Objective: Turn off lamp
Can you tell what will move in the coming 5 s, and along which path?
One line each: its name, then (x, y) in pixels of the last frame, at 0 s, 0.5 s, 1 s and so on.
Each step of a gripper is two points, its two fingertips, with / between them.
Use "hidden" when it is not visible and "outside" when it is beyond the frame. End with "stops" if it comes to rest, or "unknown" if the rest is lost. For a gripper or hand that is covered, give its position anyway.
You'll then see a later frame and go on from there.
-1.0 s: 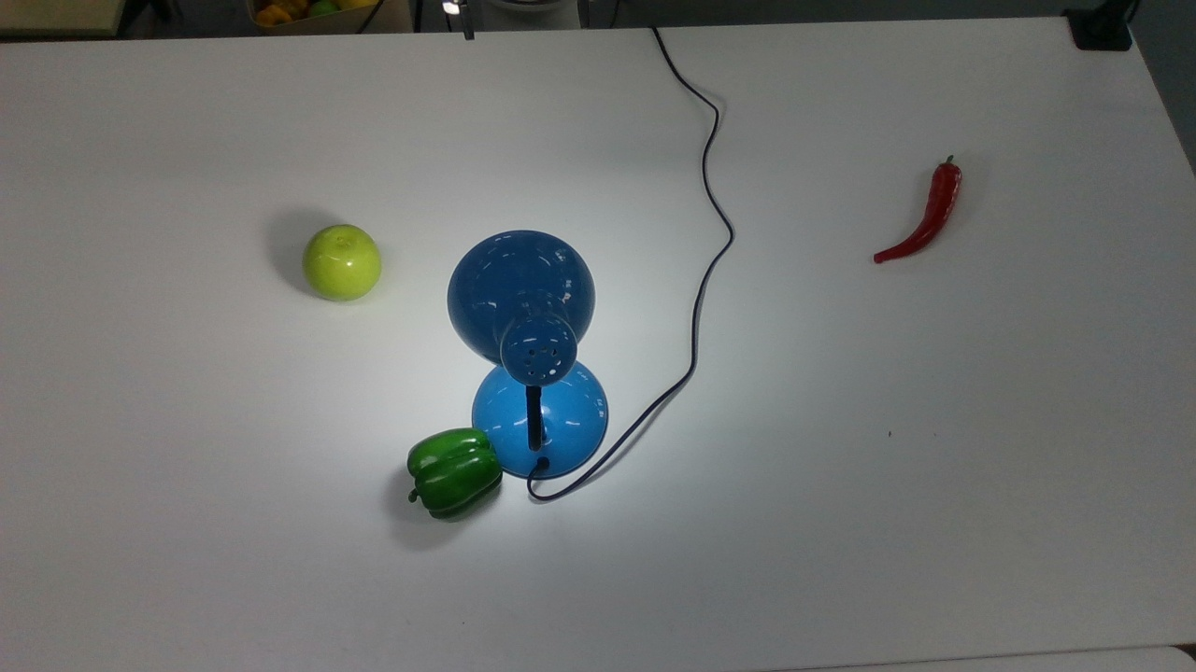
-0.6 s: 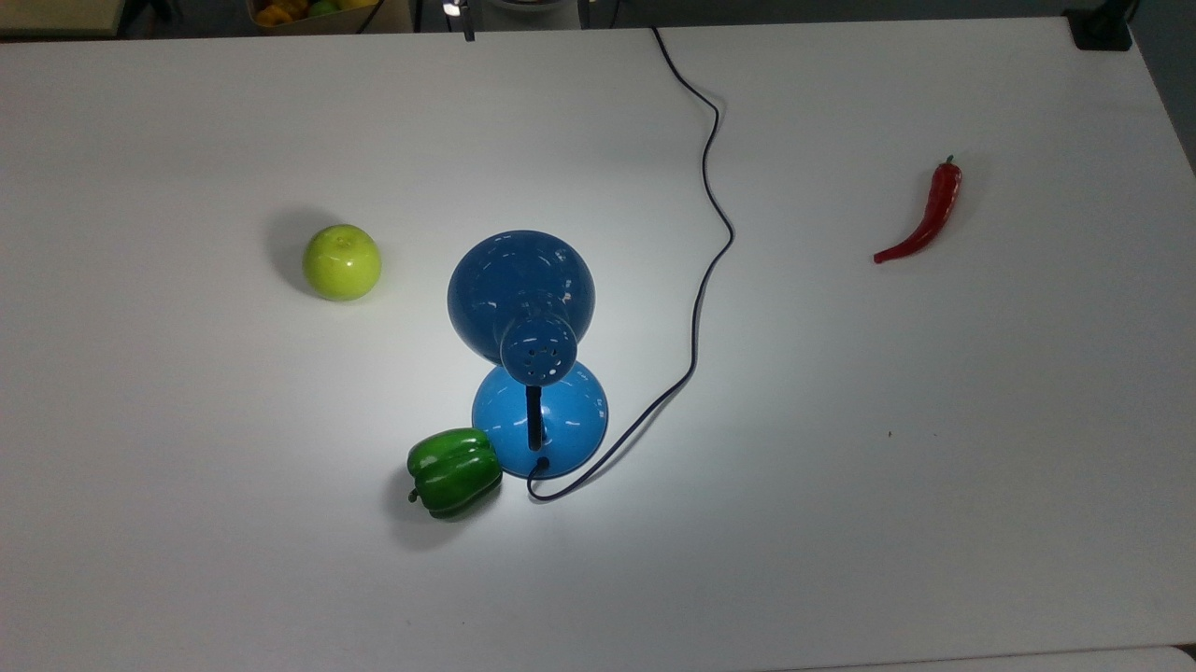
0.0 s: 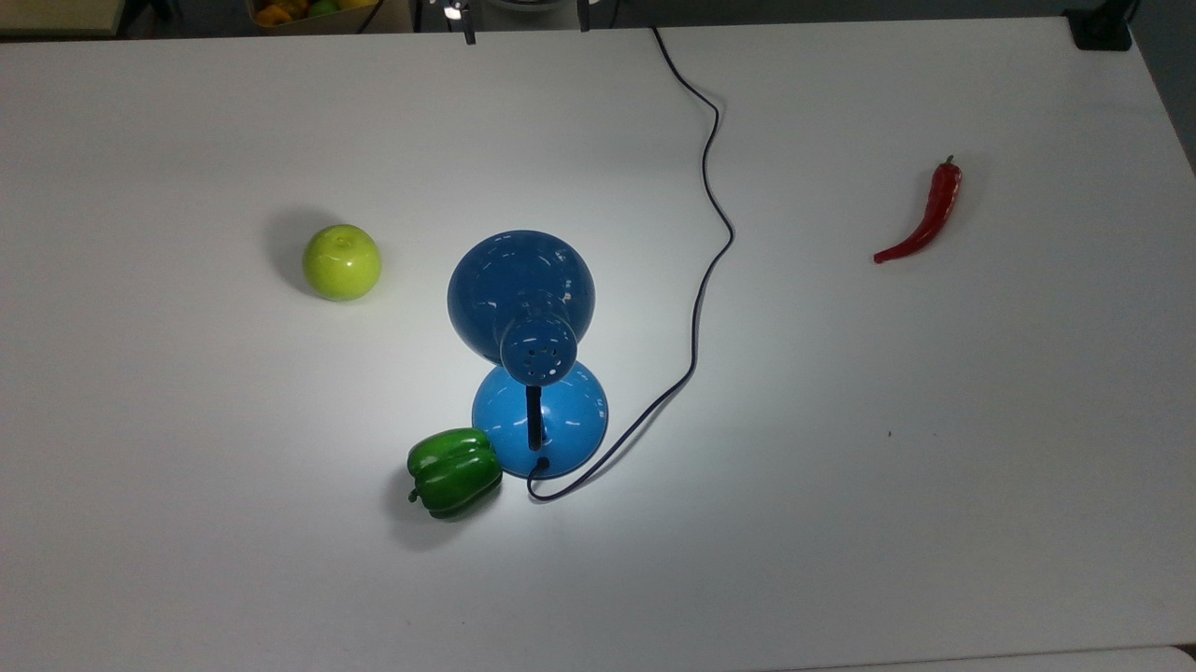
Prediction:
black two-finger robot gripper: (471, 41)/(585, 28) (506, 54)/(554, 48) (525, 54)/(537, 54) (536, 57)/(547, 57) (546, 73)/(556, 73) (547, 111)/(557, 111) (550, 162)/(559, 162) (551, 208)/(561, 208) (551, 259)/(561, 259) (553, 297)/(562, 297) (546, 314)/(555, 314)

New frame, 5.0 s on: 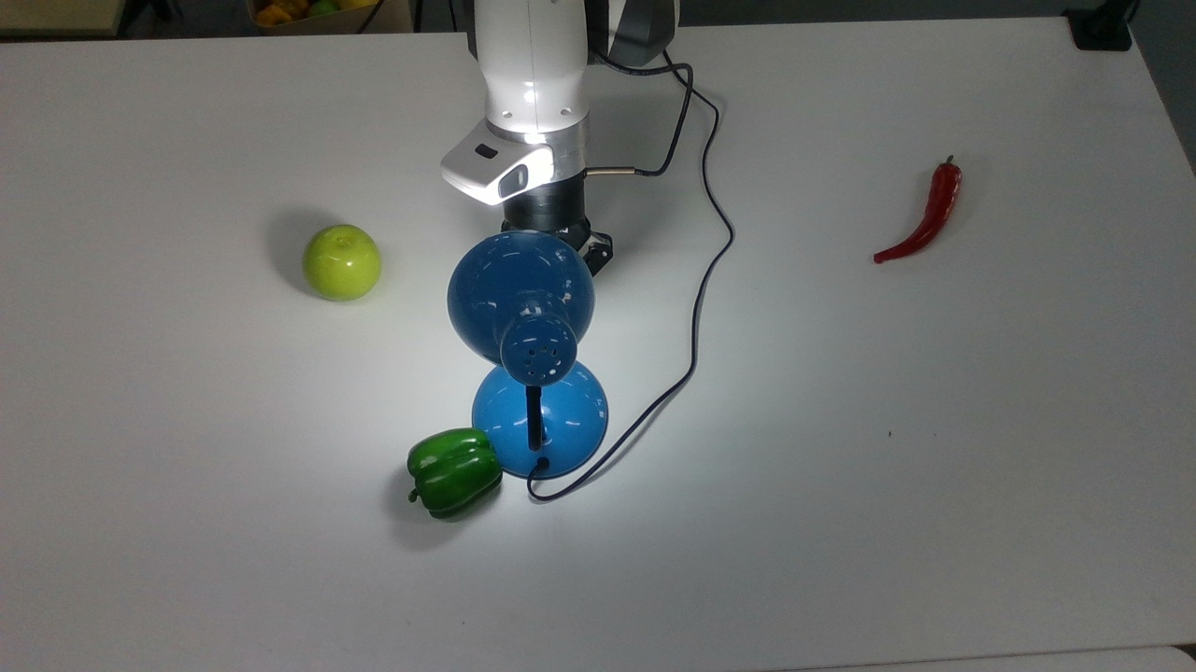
black two-finger robot gripper: (546, 314)/(555, 314) (534, 334)/(543, 334) (527, 349)/(537, 349) (527, 357)/(536, 357) (527, 358)/(536, 358) (525, 356)/(534, 356) (519, 333)/(528, 333) (507, 257)/(530, 257) (471, 142)/(553, 145) (459, 49)/(571, 56) (471, 32)/(591, 32)

